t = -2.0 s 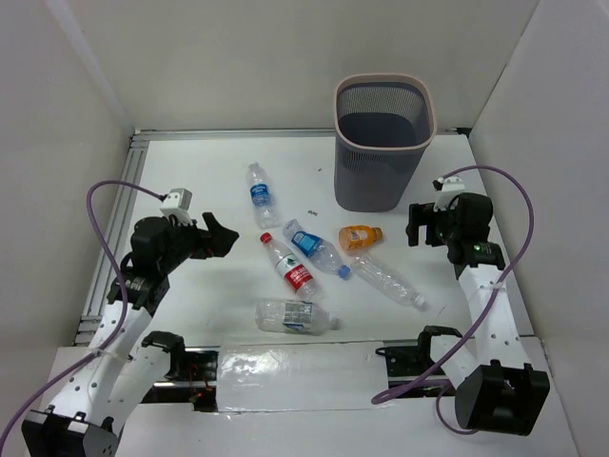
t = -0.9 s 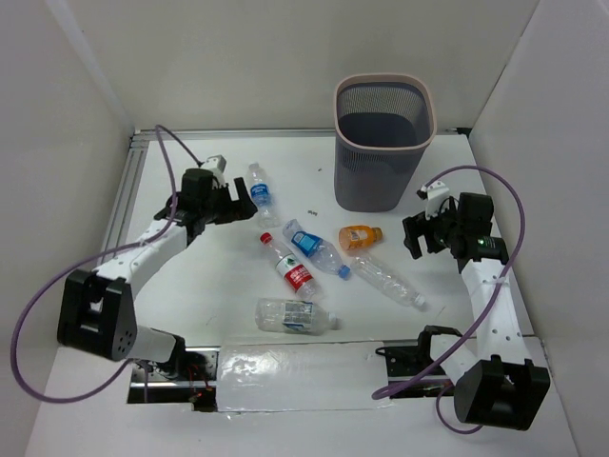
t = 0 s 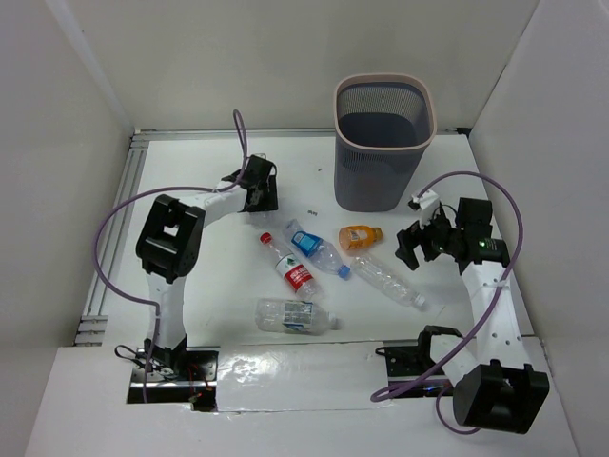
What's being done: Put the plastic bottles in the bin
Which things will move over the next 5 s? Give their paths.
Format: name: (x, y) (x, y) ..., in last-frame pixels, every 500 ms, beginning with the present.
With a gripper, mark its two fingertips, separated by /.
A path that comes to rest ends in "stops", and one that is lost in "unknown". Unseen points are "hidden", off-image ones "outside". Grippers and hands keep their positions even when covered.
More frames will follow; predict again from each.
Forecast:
small water bottle with blue label and white cap: (261, 195) (257, 160) (332, 58) (361, 74) (373, 137) hidden hidden hidden (375, 166) stops
clear unlabelled bottle: (386, 280) (386, 280) (386, 280) (386, 280) (386, 280) (380, 260) (369, 221) (356, 169) (362, 109) (373, 156) hidden
large clear bottle with pale label: (295, 316) (295, 316) (295, 316) (295, 316) (295, 316) (295, 316) (295, 316) (295, 316) (295, 316) (295, 316) (303, 305)
robot's left gripper: (249, 209)/(271, 207) (251, 177)/(270, 175) (326, 78)/(345, 81) (368, 103)/(389, 105) (354, 98)/(386, 102) (299, 126)/(335, 133) (257, 257)/(283, 276) (277, 267)/(292, 297) (289, 285)/(300, 317) (292, 298)/(301, 330) (294, 307)/(299, 331)
robot's right gripper: (396, 253)/(420, 233) (397, 271)/(411, 247) (395, 288)/(404, 267) (396, 290)/(408, 266) (394, 287)/(409, 262) (383, 292)/(392, 271) (387, 288)/(391, 267) (354, 195)/(360, 166) (347, 110)/(364, 90) (359, 118)/(383, 94) (376, 175)/(395, 149)

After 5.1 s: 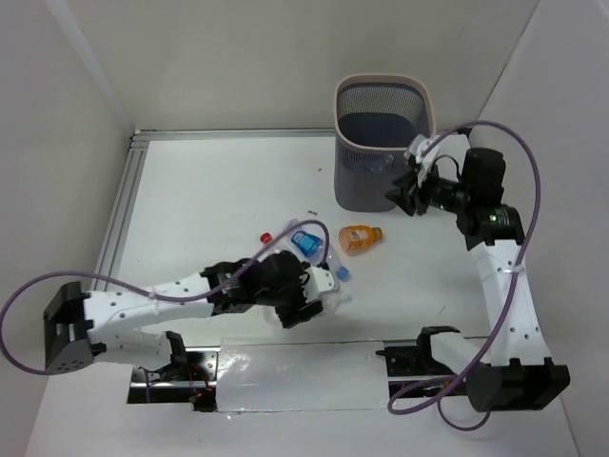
large clear bottle with pale label: (304, 302) (338, 159) (378, 95) (376, 138) (373, 160) (373, 160) (373, 160) (373, 160) (373, 160) (373, 156) (372, 150)
small orange bottle: (360, 237) (360, 237) (360, 237) (360, 237) (360, 237) (360, 239) (356, 226) (350, 164) (368, 122) (392, 133) hidden
bottle with red label and red cap: (292, 269) (292, 269) (292, 269) (292, 269) (292, 269) (292, 269) (292, 269) (292, 269) (293, 269) (295, 266) (297, 241)
robot's left gripper: (304, 293)/(310, 318) (331, 152)/(349, 175) (373, 77)/(394, 88) (361, 90)/(391, 96) (267, 145)/(301, 149) (238, 276)/(267, 268) (251, 280)/(279, 272) (264, 281)/(292, 273) (274, 278)/(301, 272) (281, 275)/(309, 270) (292, 277)/(302, 275)
robot's right gripper: (385, 193)/(393, 181) (392, 242)/(394, 239) (387, 262)/(401, 242) (380, 273)/(394, 243) (372, 267)/(376, 236) (355, 257)/(354, 227) (356, 252)/(354, 232) (328, 187)/(327, 159) (340, 120)/(358, 88) (358, 155)/(377, 126) (362, 204)/(377, 174)

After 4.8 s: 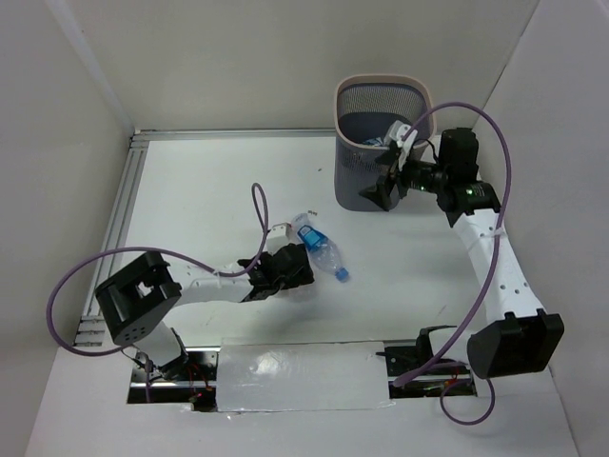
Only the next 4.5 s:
bottle with red label and red cap: (296, 264) (298, 201) (326, 117) (369, 88) (375, 144) (376, 162) (376, 162) hidden (376, 162) (376, 162)
crushed bottle with blue label and blue cap: (321, 248) (322, 247) (323, 247) (323, 247) (323, 247) (323, 247) (317, 245) (302, 166) (378, 91) (371, 128)
robot's left gripper: (287, 276)/(311, 272) (282, 267)/(296, 266) (330, 118)/(346, 118) (363, 97)/(389, 98) (347, 109)/(380, 114) (233, 220)/(265, 224) (224, 268)/(256, 267) (229, 273)/(259, 273) (241, 267)/(271, 269) (245, 268)/(275, 272)
robot's right gripper: (359, 191)/(375, 160) (373, 217)/(375, 212) (371, 267)/(379, 241) (369, 272)/(381, 244) (353, 268)/(362, 245) (317, 259)/(335, 238) (313, 251)/(327, 239) (277, 186)/(283, 170) (367, 87)/(389, 72) (380, 86)/(409, 71)

